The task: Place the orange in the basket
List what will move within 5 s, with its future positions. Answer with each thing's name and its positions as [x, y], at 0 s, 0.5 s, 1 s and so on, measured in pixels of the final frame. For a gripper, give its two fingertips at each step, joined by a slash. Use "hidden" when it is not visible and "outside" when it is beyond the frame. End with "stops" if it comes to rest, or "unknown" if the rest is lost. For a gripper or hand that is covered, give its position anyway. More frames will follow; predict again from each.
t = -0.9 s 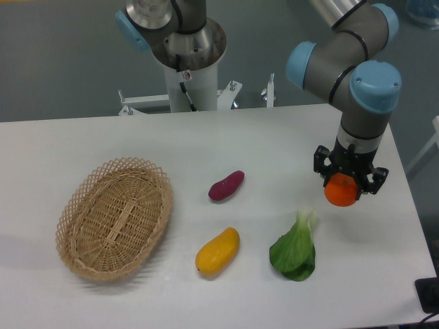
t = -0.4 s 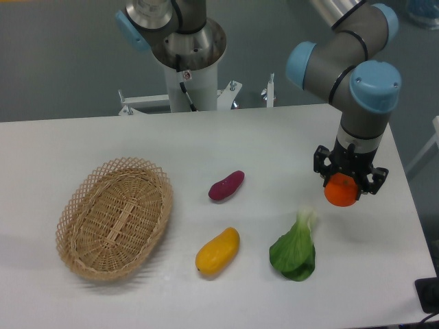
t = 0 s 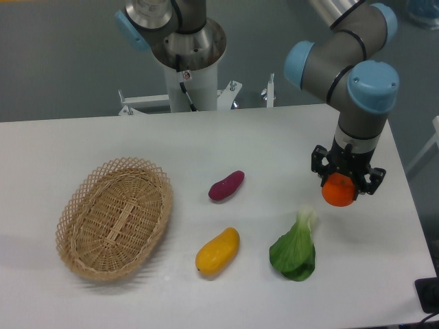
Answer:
orange: [339, 190] [323, 197] [296, 209] [249, 225] [184, 238] [135, 227] [120, 214] [123, 211] stops
gripper: [351, 195]/[327, 185] [338, 200]/[314, 190] [314, 212]/[290, 202] [268, 229]/[244, 219] [198, 247]/[176, 236] [147, 239]/[128, 225] [125, 213]/[109, 198] [136, 217]/[111, 195] [173, 217]/[144, 202] [249, 218]/[211, 211] [313, 203]/[275, 193]

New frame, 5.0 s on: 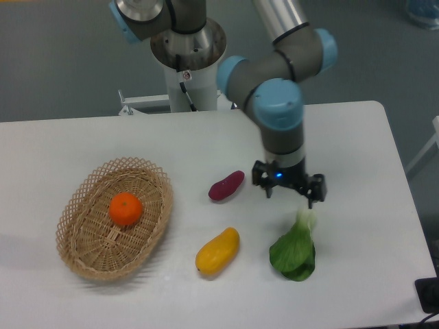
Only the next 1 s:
gripper: [313, 203]/[275, 193] [338, 191]/[300, 179] [342, 187]/[304, 174]

